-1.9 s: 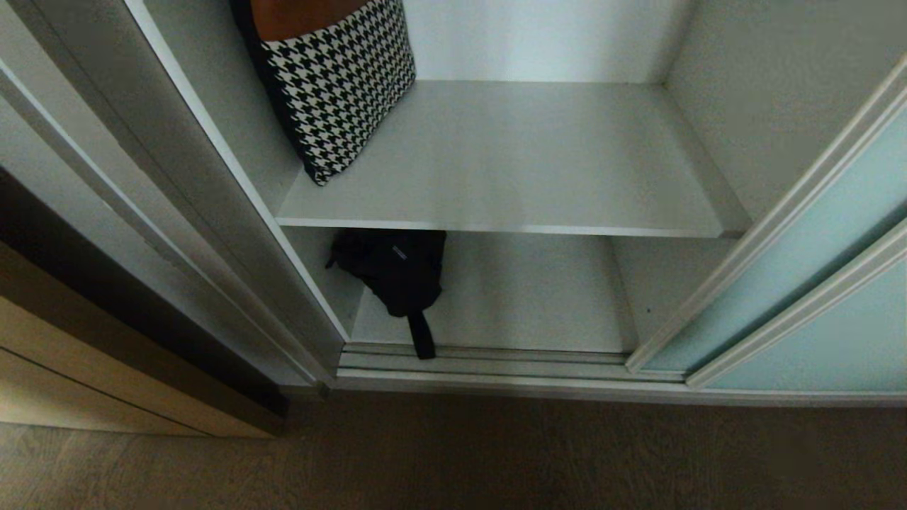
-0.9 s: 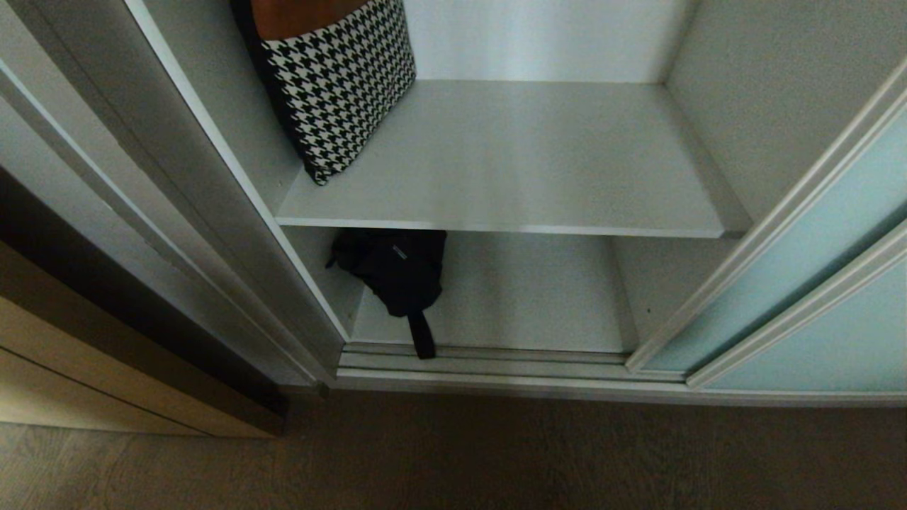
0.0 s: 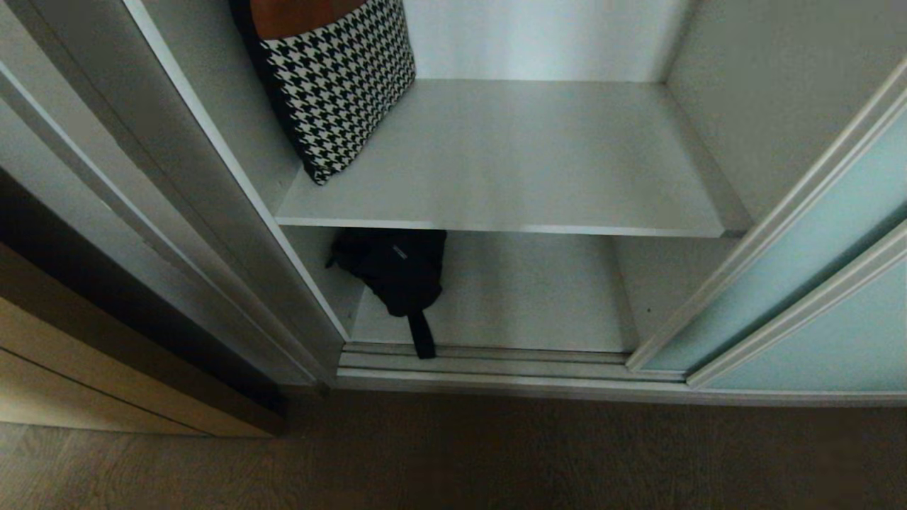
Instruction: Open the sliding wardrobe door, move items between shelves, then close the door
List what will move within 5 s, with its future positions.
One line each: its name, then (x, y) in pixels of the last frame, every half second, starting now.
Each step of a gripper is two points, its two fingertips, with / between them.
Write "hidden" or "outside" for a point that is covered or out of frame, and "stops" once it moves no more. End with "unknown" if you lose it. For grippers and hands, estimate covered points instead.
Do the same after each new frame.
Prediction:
frosted glass sliding door: (836, 336) (836, 336) (836, 336) (836, 336) (836, 336) (836, 336) (836, 336) (832, 329) (822, 311) (811, 291) (792, 260)

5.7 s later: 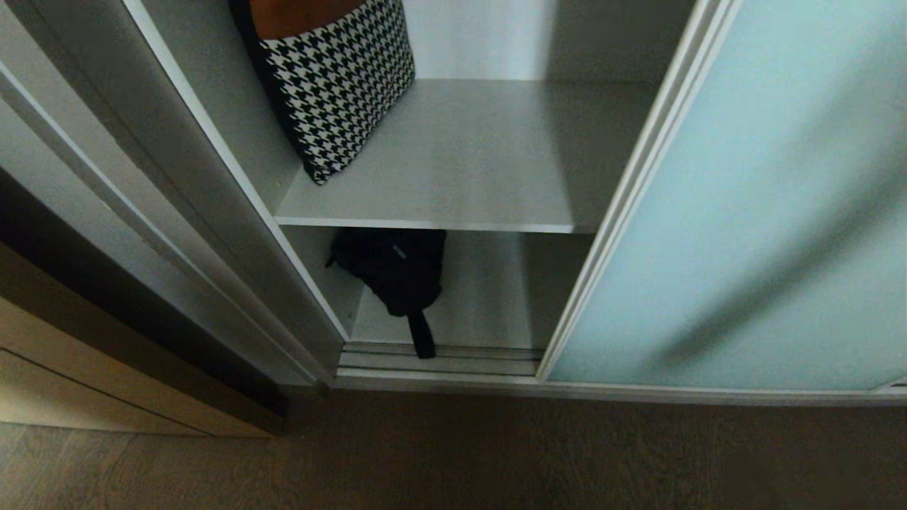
frosted glass sliding door: (764, 215) (752, 211) (743, 207) (743, 207) (743, 207) (740, 206) (735, 205) (724, 201) (698, 194) (661, 185) (625, 178)
robot's right gripper: outside outside outside outside outside outside outside (642, 22)/(643, 22) (547, 19)/(549, 19) outside outside

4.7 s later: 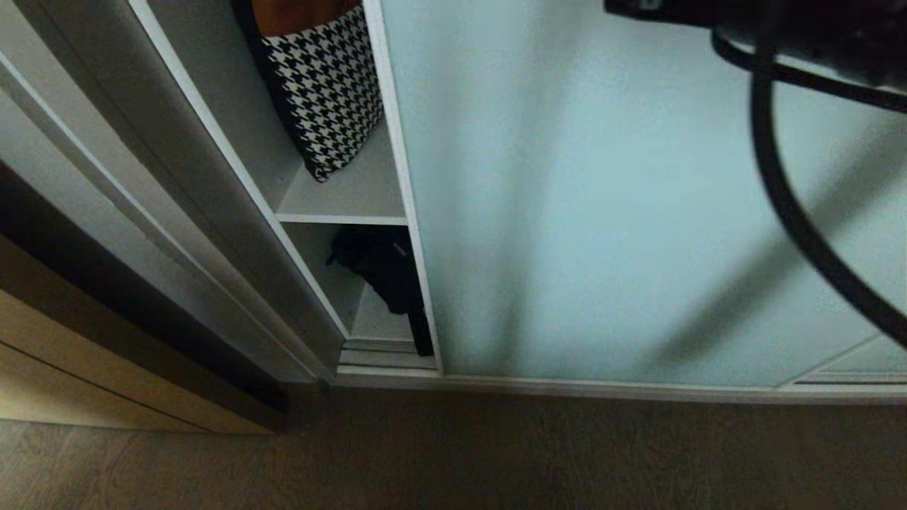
frosted glass sliding door: (649, 183) (613, 175) (591, 171) (580, 169) (577, 169) (577, 169) (577, 169) (577, 169) (565, 167) (548, 165) (530, 162)

